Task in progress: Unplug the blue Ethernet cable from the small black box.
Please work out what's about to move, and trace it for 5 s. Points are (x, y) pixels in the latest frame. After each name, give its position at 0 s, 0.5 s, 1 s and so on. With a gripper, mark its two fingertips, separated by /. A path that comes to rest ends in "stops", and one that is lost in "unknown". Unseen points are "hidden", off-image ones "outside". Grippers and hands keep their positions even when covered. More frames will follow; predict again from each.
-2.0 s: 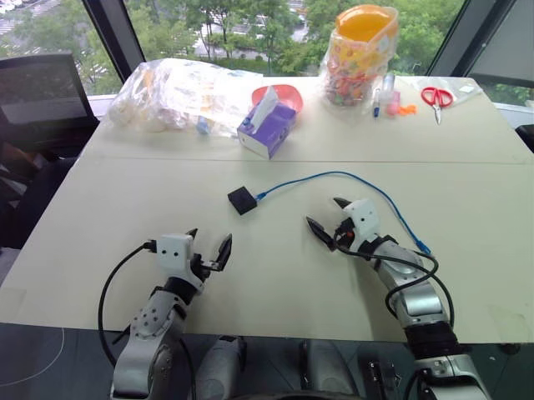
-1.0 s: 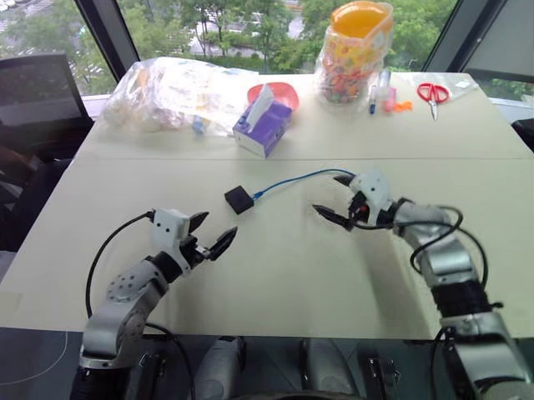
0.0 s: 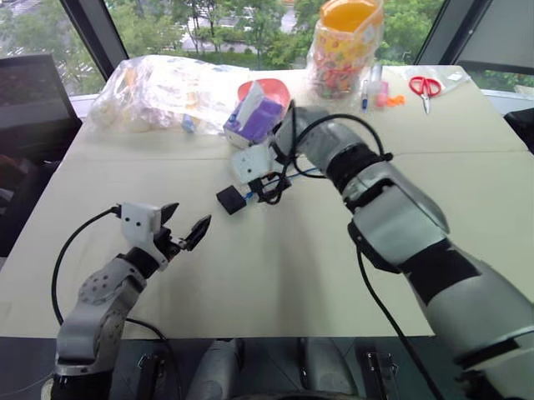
small black box: (231, 200) (229, 200) (228, 200) (225, 190) (230, 170) (239, 161) (245, 152) (249, 158) (252, 164) (249, 171) (242, 182)
blue Ethernet cable: (344, 188) (342, 188) (340, 188) (338, 185) hidden (343, 176) (344, 176) (346, 177) (347, 178) (346, 183) (345, 190)
left gripper: (179, 202)/(211, 214) (171, 207)/(205, 216) (158, 214)/(195, 221) (158, 196)/(196, 204) (176, 159)/(210, 167) (204, 153)/(230, 163) (216, 156)/(241, 165) (232, 157)/(249, 165) (247, 158)/(256, 166) (245, 165)/(251, 174) (236, 176)/(241, 187)
right gripper: (260, 201)/(236, 176) (256, 204)/(235, 183) (248, 198)/(241, 191) (245, 187)/(240, 181) (250, 168)/(248, 162) (261, 160)/(260, 153) (268, 152)/(268, 146) (270, 156)/(271, 149) (272, 160)/(274, 153) (274, 168)/(277, 148) (275, 179)/(282, 140)

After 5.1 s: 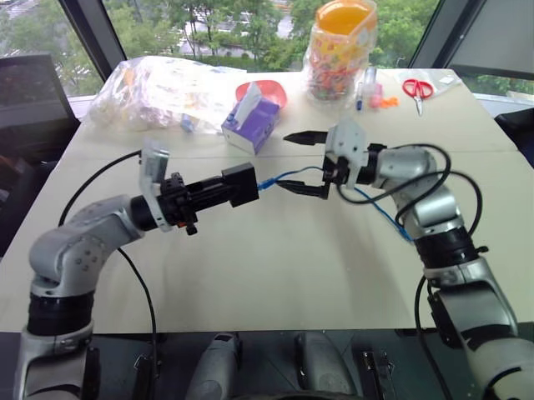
right gripper: (275, 182)/(283, 138) (273, 191)/(278, 160) (269, 198)/(274, 179) (268, 201)/(270, 184) (269, 206)/(265, 183) (268, 203)/(266, 187) (267, 202)/(266, 187) (269, 203)/(263, 180) (269, 203)/(263, 180) (267, 202)/(265, 186) (268, 202)/(266, 185)

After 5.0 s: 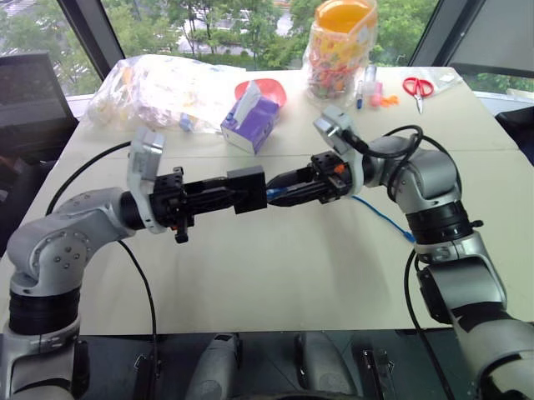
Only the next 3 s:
small black box: (247, 189) (246, 188) (236, 205) (254, 184) (261, 188) (255, 189) (255, 189)
blue Ethernet cable: (345, 197) (345, 198) (367, 197) (405, 186) (414, 186) (410, 188) (409, 188)
left gripper: (243, 182)/(246, 194) (242, 182)/(245, 193) (232, 198)/(235, 209) (249, 180)/(255, 188) (256, 184)/(263, 193) (247, 185)/(261, 198) (241, 184)/(264, 202)
right gripper: (268, 202)/(266, 185) (267, 199)/(268, 190) (289, 190)/(290, 184) (323, 175)/(325, 170) (329, 172)/(332, 167) (318, 171)/(328, 165) (315, 163)/(333, 158)

